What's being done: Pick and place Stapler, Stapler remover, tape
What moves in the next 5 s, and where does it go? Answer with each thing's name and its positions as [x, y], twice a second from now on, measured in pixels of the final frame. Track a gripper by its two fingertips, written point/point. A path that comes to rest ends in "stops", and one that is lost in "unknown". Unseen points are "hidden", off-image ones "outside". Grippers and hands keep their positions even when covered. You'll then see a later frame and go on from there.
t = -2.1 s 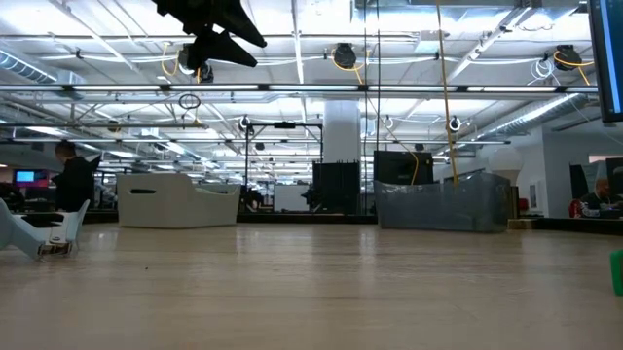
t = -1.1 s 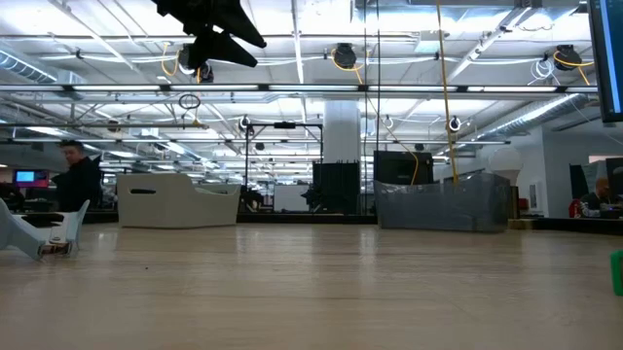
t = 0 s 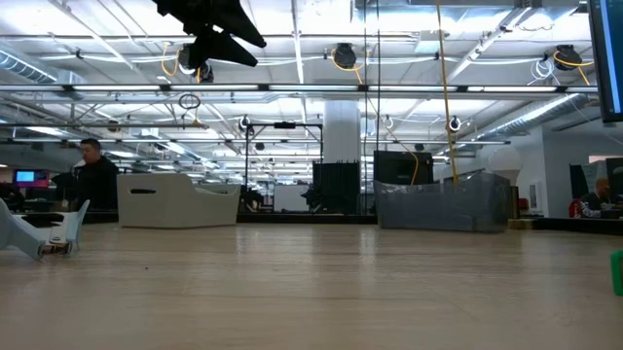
robot's left gripper: [257, 63]/[264, 46] [257, 63]/[264, 46] [257, 63]/[264, 45] [257, 62]/[264, 45] [257, 62]/[264, 44] [257, 61]/[264, 44] [258, 60]/[265, 43] [258, 60]/[265, 43] [258, 60]/[265, 43] [258, 57]/[265, 38] [259, 54]/[265, 33]

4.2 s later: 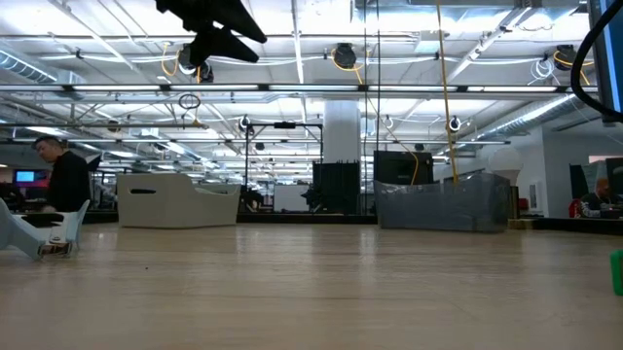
small green stapler: hidden hidden [587, 161] [473, 78] [404, 39] [389, 34] [385, 24] [377, 25] [370, 22] [370, 17] [375, 11]
robot's left gripper: [258, 59]/[265, 41] [258, 57]/[265, 38] [273, 37]/[277, 10] [334, 52]/[336, 16] [373, 4]/outside [376, 2]/outside outside outside outside outside outside
robot's right gripper: outside outside outside [443, 63]/[448, 73] [403, 48]/[406, 57] [389, 40]/[391, 50] [387, 31]/[388, 40] [379, 32]/[380, 41] [365, 31]/[366, 40] [363, 24]/[364, 32] [364, 11]/[364, 20]

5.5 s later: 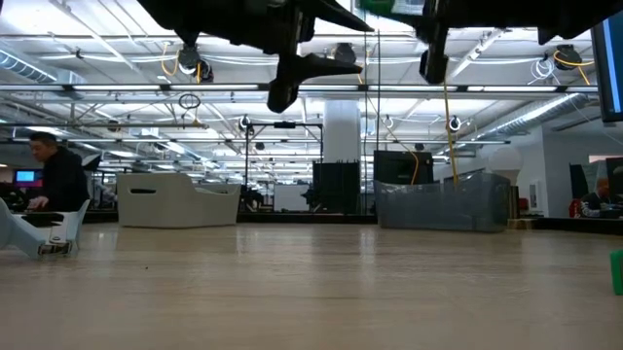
small green stapler: [380, 5] [385, 39] [385, 42] [385, 47] [384, 48] [379, 45] [373, 41] [371, 36] [314, 18] [265, 28] [254, 34]
robot's left gripper: [360, 68]/[369, 31] [363, 53]/[371, 12] [358, 74]/[369, 39] [359, 73]/[369, 38] [363, 61]/[371, 25] [363, 63]/[371, 27] [349, 81]/[360, 48] [259, 85]/[275, 61] [215, 71]/[230, 54] [192, 79]/[206, 64] [215, 55]/[222, 33]
robot's right gripper: outside/[370, 8] [378, 46]/[378, 54] [376, 36]/[376, 44] [377, 43]/[376, 51] [377, 47]/[376, 54] [374, 39]/[373, 47] [364, 34]/[364, 43] [361, 36]/[361, 44] [314, 16]/[314, 23] [255, 26]/[255, 32] [249, 25]/[249, 31]

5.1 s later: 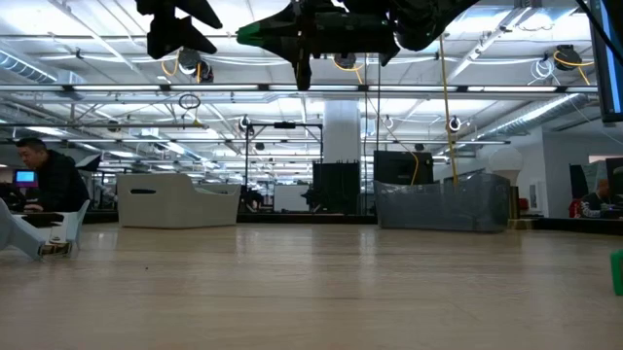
small green stapler: [254, 34] [250, 27] [250, 28] [249, 28] [248, 29] [247, 30] [241, 41] [204, 89] [189, 140] hidden hidden
robot's left gripper: [216, 52]/[221, 29] [240, 45]/[242, 27] [244, 53]/[245, 36] [246, 50]/[246, 39] [250, 43]/[251, 33] [248, 45]/[249, 35] [243, 51]/[244, 41] [209, 93]/[213, 90] [186, 135]/[191, 136] [179, 171]/[185, 171] [182, 168]/[188, 166]
robot's right gripper: [249, 27]/[249, 33] [244, 18]/[245, 25] [244, 22]/[244, 29] [245, 23]/[245, 31] [245, 25]/[245, 32] [245, 24]/[245, 33] [245, 13]/[245, 32] [244, 7]/[244, 27] [244, 6]/[244, 26] [255, 10]/[252, 29] [261, 17]/[258, 35]

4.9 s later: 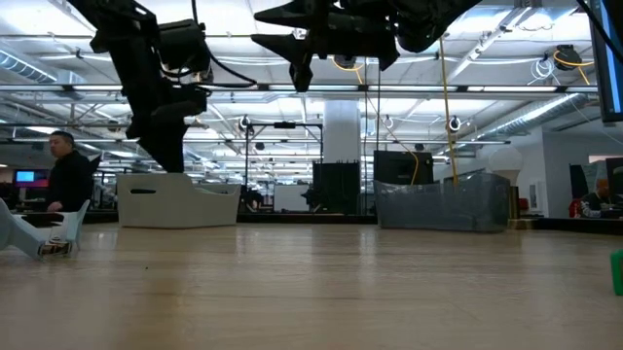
robot's left gripper: [177, 175]/[182, 175] [212, 91]/[217, 78] [218, 44]/[219, 28] [222, 5]/outside [207, 4]/outside [200, 9]/outside [200, 9]/outside [195, 18]/outside [197, 20]/[187, 2] stops
robot's right gripper: [256, 15]/[254, 34] [326, 9]/[322, 28] outside outside outside/[610, 51] outside outside outside outside outside outside

